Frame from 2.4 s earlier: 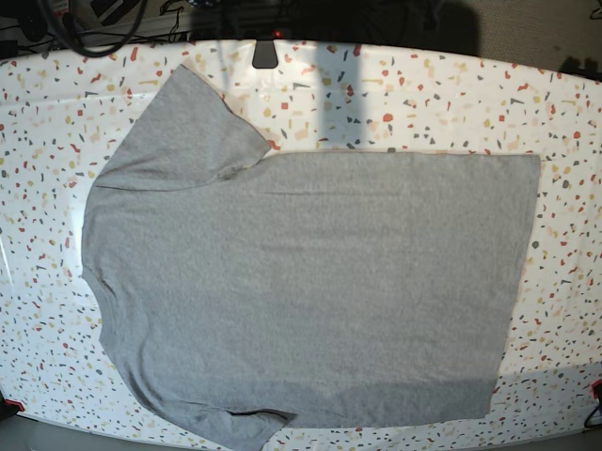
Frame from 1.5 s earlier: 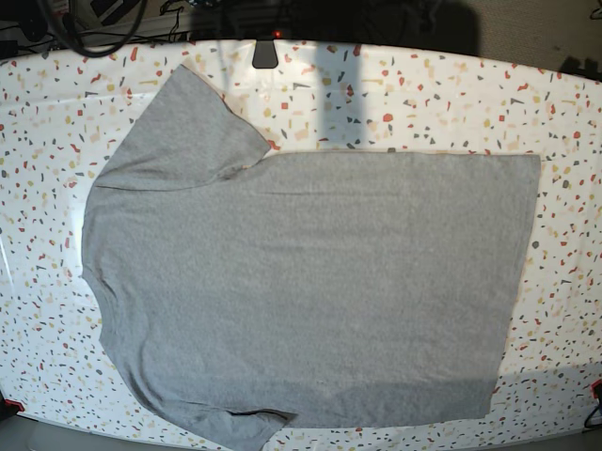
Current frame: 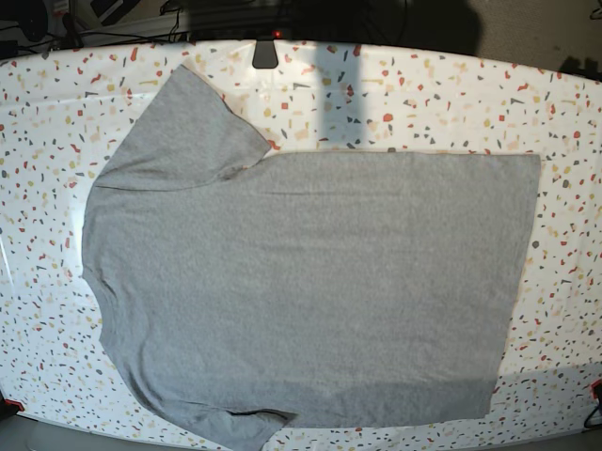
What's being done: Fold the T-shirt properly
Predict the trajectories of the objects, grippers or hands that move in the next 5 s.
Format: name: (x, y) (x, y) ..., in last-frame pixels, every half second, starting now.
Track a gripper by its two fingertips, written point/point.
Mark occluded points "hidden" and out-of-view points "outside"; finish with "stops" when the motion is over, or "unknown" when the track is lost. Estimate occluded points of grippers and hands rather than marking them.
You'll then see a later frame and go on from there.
grey T-shirt: (291, 275) (291, 275) (291, 275) (291, 276) (292, 277) (298, 277) (303, 276) stops
robot's left gripper: outside (537, 64)/(519, 50) (527, 152)/(511, 136) (522, 167)/(511, 151) (524, 161)/(521, 155) (533, 153)/(533, 153) (538, 153)/(538, 153) (538, 153)/(538, 153) (538, 153)/(538, 153) (538, 153)/(538, 153) (537, 146)/(536, 145)
robot's right gripper: outside (127, 28)/(112, 42) (107, 81)/(93, 98) (100, 93)/(87, 109) (95, 95)/(82, 112) (103, 99)/(90, 116) (102, 99)/(79, 131) (158, 89)/(147, 121) (187, 107)/(178, 138) (182, 101)/(181, 110) (165, 112)/(165, 113)

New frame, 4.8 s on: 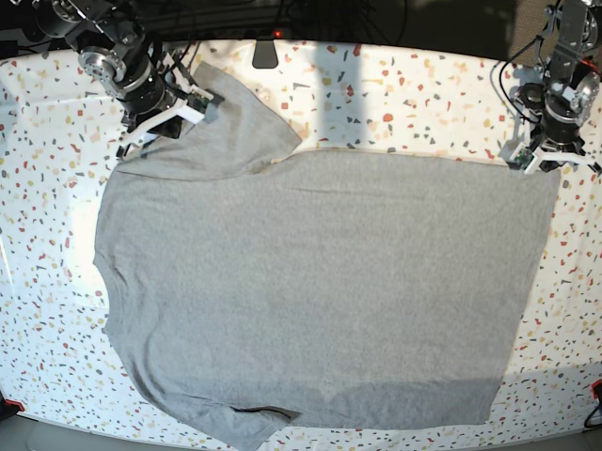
robot's left gripper: (538, 153)/(538, 153) (533, 130)/(533, 130) (546, 134)/(545, 134) (552, 146)/(533, 132) (554, 144)/(535, 130) (558, 140)/(539, 126) (553, 151)/(538, 135) (552, 178)/(540, 160) (548, 178)/(537, 160) (532, 171)/(528, 158) (535, 165)/(535, 164)
robot's right gripper: (177, 111)/(177, 113) (161, 80)/(161, 81) (154, 79)/(154, 80) (178, 94)/(169, 118) (199, 84)/(194, 110) (195, 78)/(194, 85) (193, 95)/(193, 97) (188, 91)/(187, 92) stops

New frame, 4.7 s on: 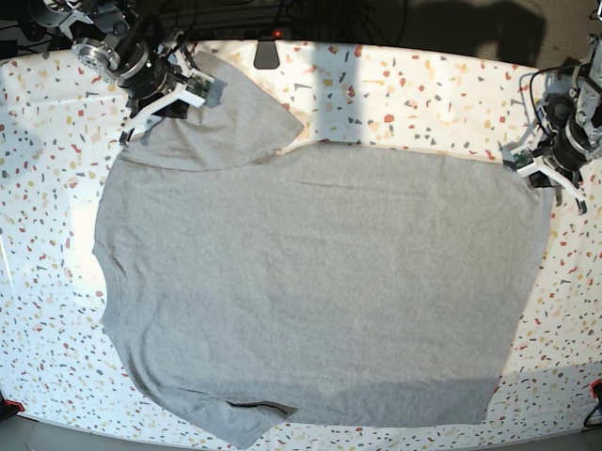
grey T-shirt: (302, 272) (302, 272) (304, 225) (308, 213) (307, 242) (306, 254) (305, 260) (304, 264) stops
robot's left gripper: (530, 160)/(530, 159) (532, 158)/(531, 157) (534, 107)/(534, 106) (551, 100)/(550, 99) (547, 157)/(546, 156) (551, 185)/(551, 184) (556, 210)/(555, 209) (546, 214)/(545, 214) (560, 232)/(542, 221) (579, 212)/(563, 200) (544, 183)/(531, 167)
robot's right gripper: (187, 93)/(187, 95) (186, 95)/(186, 96) (172, 48)/(172, 50) (162, 67)/(162, 68) (157, 162)/(156, 163) (174, 193)/(173, 194) (179, 214)/(178, 215) (167, 235)/(166, 235) (163, 226)/(149, 240) (155, 208)/(140, 225) (159, 164)/(145, 181)

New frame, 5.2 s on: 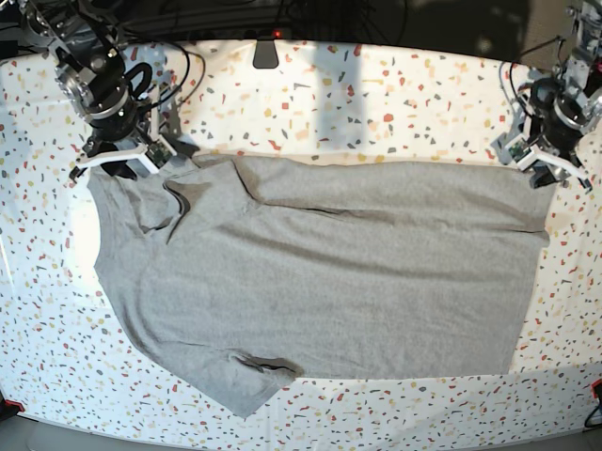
grey T-shirt: (303, 269) (303, 267) (303, 266) (306, 254) (309, 242) (313, 224) (315, 196) (316, 187) stops
robot's left gripper: (535, 181)/(525, 165) (538, 170)/(538, 169) (536, 165)/(535, 165) (535, 163)/(535, 163) (541, 165)/(540, 164) (564, 128)/(563, 127) (566, 101)/(566, 101) (599, 102)/(585, 83) outside/(584, 169) (595, 257)/(574, 254) (573, 294)/(555, 299)
robot's right gripper: (160, 163)/(145, 180) (171, 123)/(156, 141) (162, 122)/(148, 139) (148, 138)/(135, 154) (131, 138)/(130, 139) (132, 86)/(131, 87) (131, 55)/(130, 57) (123, 59)/(109, 77) (127, 120)/(107, 135) (154, 221)/(134, 230) (135, 297)/(117, 301)

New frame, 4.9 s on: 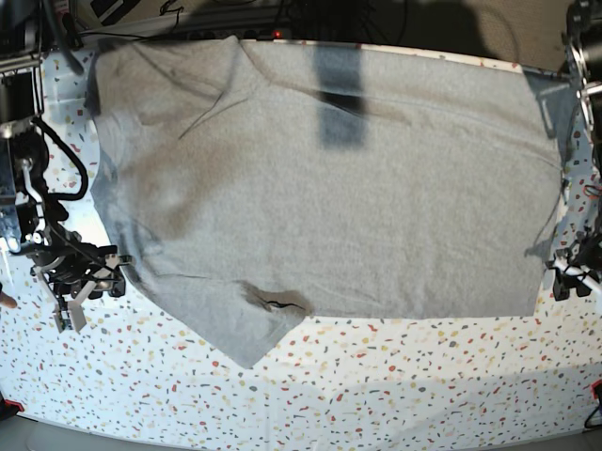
grey T-shirt: (316, 185) (316, 185) (316, 185) (315, 185) (315, 185) (315, 185) (314, 185) (314, 185) (313, 195) (314, 195) (316, 210)
robot's left gripper: (576, 295)/(557, 297) (557, 298)/(539, 302) (555, 292)/(538, 294) (524, 281)/(511, 282) (521, 290)/(520, 290) (515, 285)/(514, 285) (508, 287)/(507, 287) (508, 289)/(507, 289) (509, 293)/(508, 293) (522, 299)/(521, 299) (529, 336)/(528, 336)
robot's right gripper: (133, 299)/(114, 303) (137, 325)/(120, 328) (141, 313)/(125, 318) (139, 313)/(123, 318) (142, 328)/(125, 333) (156, 319)/(129, 329) (161, 292)/(136, 299) (167, 270)/(144, 278) (158, 284)/(155, 285) (167, 300)/(165, 301) (162, 314)/(160, 316)

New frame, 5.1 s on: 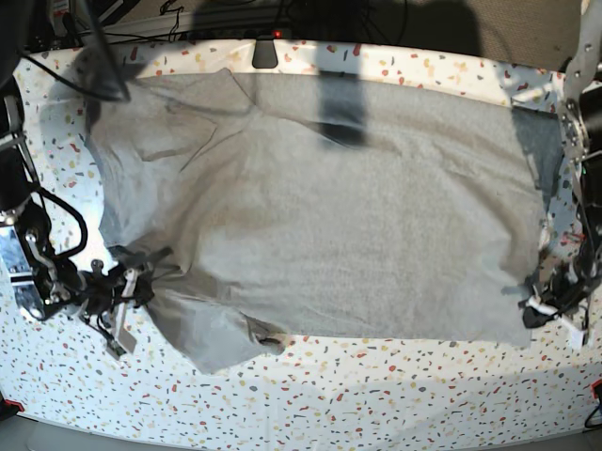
grey T-shirt: (316, 213) (316, 193) (312, 174) (309, 158) stops
robot's left gripper: (527, 325)/(526, 325) (532, 292)/(531, 291) (557, 275)/(556, 275) (555, 216)/(553, 216) (570, 209)/(546, 205) (566, 226)/(541, 223) (544, 224)/(519, 223) (544, 224)/(519, 222) (544, 224)/(519, 222) (545, 220)/(520, 218) (545, 220)/(520, 217)
robot's right gripper: (157, 299)/(155, 301) (137, 264)/(134, 265) (111, 227)/(108, 229) (117, 186)/(115, 188) (145, 174)/(119, 188) (148, 280)/(122, 290) (182, 303)/(156, 309) (216, 282)/(191, 290) (204, 267)/(192, 271) (217, 266)/(215, 268) (255, 226)/(253, 228)

